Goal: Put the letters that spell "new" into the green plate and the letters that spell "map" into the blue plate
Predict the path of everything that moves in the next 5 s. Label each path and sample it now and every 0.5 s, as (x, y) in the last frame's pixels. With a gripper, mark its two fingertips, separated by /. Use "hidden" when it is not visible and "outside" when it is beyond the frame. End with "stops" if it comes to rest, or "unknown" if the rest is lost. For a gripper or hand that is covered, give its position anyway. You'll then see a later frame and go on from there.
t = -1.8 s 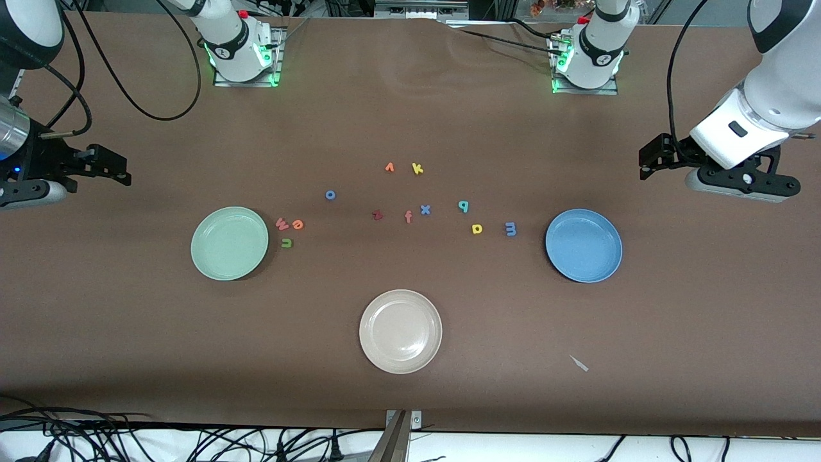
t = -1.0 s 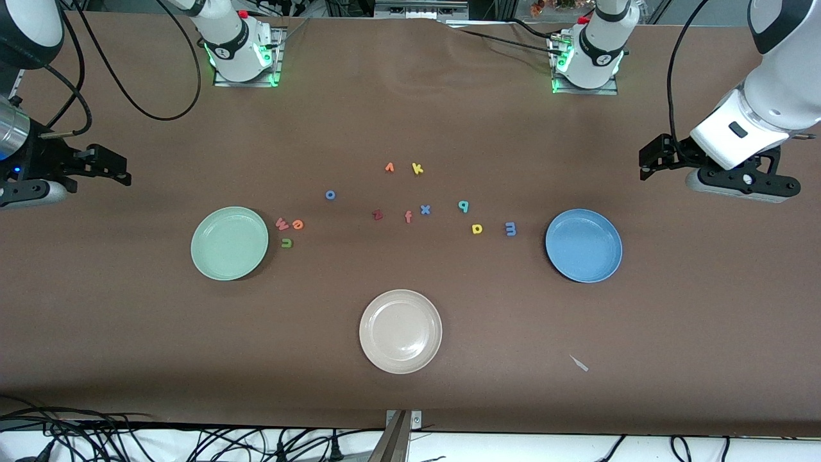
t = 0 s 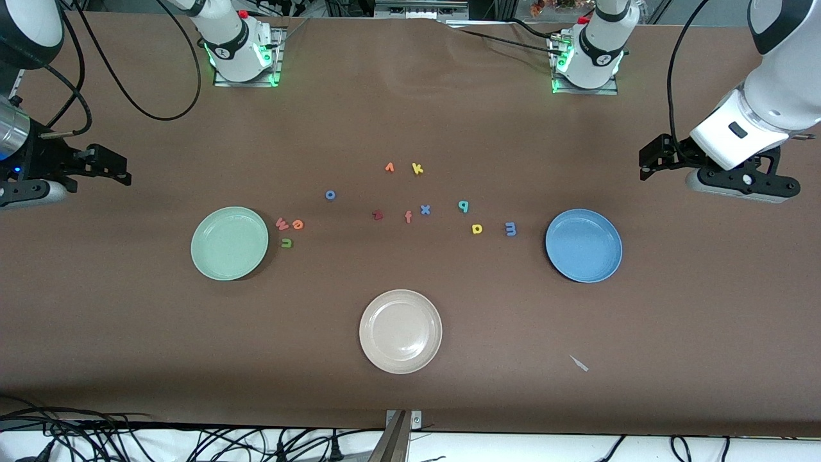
robot's left gripper: (644, 175)/(694, 182) (644, 175)/(694, 182) (643, 175)/(694, 182) (642, 174)/(692, 182) (641, 174)/(691, 182) (640, 174)/(690, 182) (636, 173)/(687, 181) (636, 173)/(687, 181) (636, 173)/(687, 181) (635, 172)/(685, 181) (581, 177)/(626, 191)

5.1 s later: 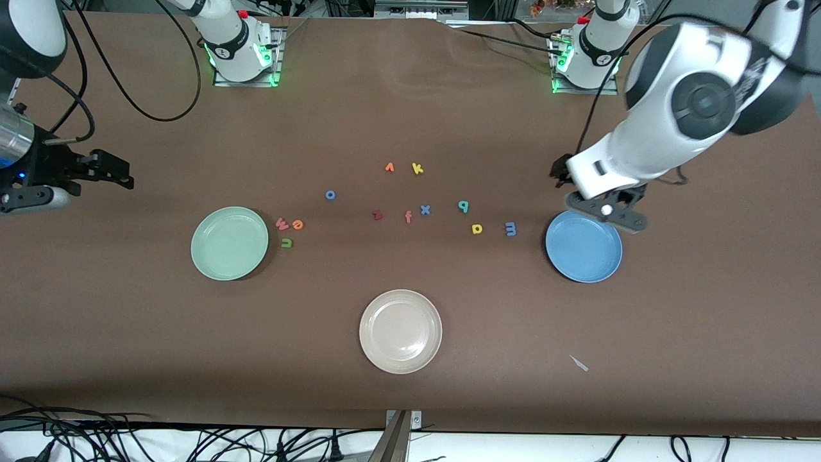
green letter n: (286, 243) (286, 243) (286, 243) (286, 243) hidden (286, 243) (286, 243) (291, 243) (280, 243) (236, 231) (209, 232)
yellow letter a: (477, 228) (477, 228) hidden hidden hidden hidden hidden hidden hidden hidden (580, 254)
robot's left gripper: (561, 183)/(604, 198) (501, 220)/(539, 231) (462, 221)/(497, 228) (467, 225)/(489, 229) (465, 225)/(486, 229) (468, 224)/(484, 227) (470, 226)/(479, 228) (492, 229)/(503, 231) (569, 242)/(580, 246) (545, 235)/(572, 244) (504, 228)/(538, 232)
robot's right gripper: (82, 191)/(130, 185) (99, 199)/(145, 192) (167, 234)/(210, 227) (235, 262)/(274, 256) (273, 254)/(306, 255) (276, 242)/(308, 245) (277, 241)/(306, 243) (287, 243)/(300, 244) (288, 242)/(296, 242) (231, 227)/(240, 227) (204, 218)/(216, 218)

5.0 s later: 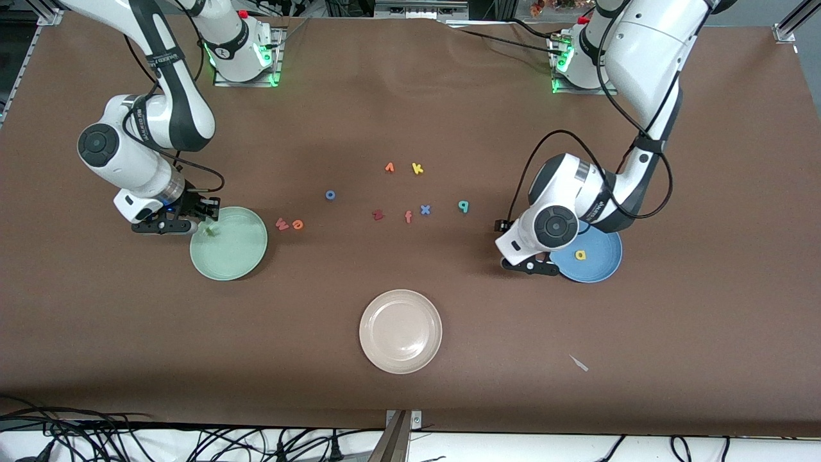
robot's left gripper: (505, 227)/(539, 232) (496, 229)/(528, 232) (497, 228)/(516, 230) (503, 230)/(512, 231) (538, 237)/(548, 239) (564, 242)/(577, 246) (513, 228)/(546, 238) (452, 208)/(484, 214) (449, 205)/(478, 211) (450, 197)/(474, 203) (458, 203)/(468, 205)
robot's right gripper: (204, 218)/(216, 218) (233, 220)/(253, 222) (260, 222)/(277, 233) (274, 214)/(290, 227) (271, 213)/(287, 226) (273, 218)/(288, 231) (274, 219)/(289, 231) (276, 221)/(286, 229) (277, 220)/(287, 228) (262, 212)/(273, 219) (228, 218)/(241, 224)

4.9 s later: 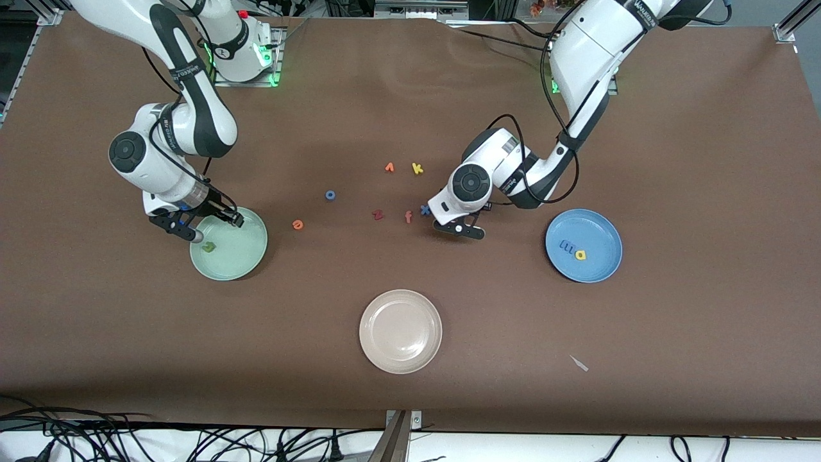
orange letter e: (298, 223) (298, 223) (298, 223) (298, 223) hidden hidden hidden (232, 230) (222, 225) stops
robot's left gripper: (458, 202)/(468, 204) (489, 209)/(499, 211) (570, 226)/(580, 230) (578, 229)/(600, 239) (566, 234)/(601, 251) (608, 230)/(653, 247) (656, 212)/(705, 222) (661, 177)/(710, 183) (653, 157)/(703, 164) (663, 152)/(714, 158) (662, 153)/(713, 160)
robot's right gripper: (229, 218)/(240, 224) (248, 215)/(265, 224) (295, 211)/(312, 222) (293, 213)/(309, 225) (289, 217)/(304, 228) (292, 220)/(300, 227) (293, 221)/(300, 226) (238, 217)/(246, 222) (217, 213)/(244, 225) (186, 212)/(224, 221) (121, 195)/(170, 196)

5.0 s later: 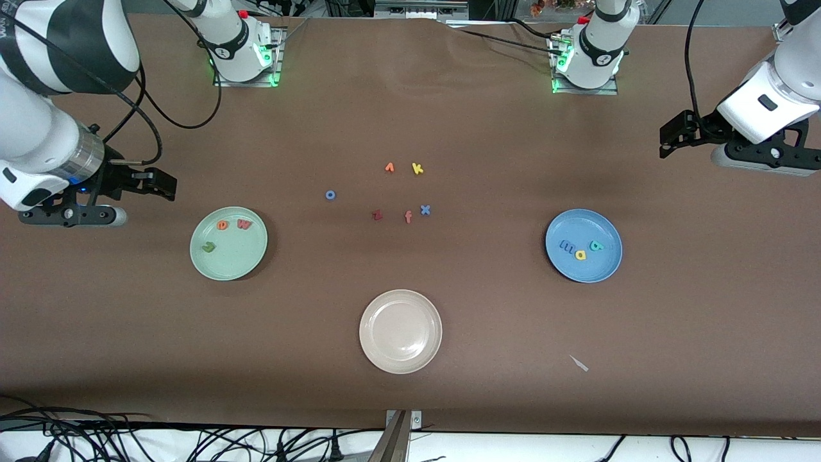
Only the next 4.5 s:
robot's right gripper: (122, 195)/(171, 196) (113, 199)/(161, 197) (113, 199)/(160, 197) (102, 201)/(151, 198) (85, 201)/(136, 199) (87, 196)/(137, 195) (70, 164)/(119, 163) (86, 173)/(132, 172) (82, 174)/(129, 173) (74, 173)/(121, 172)

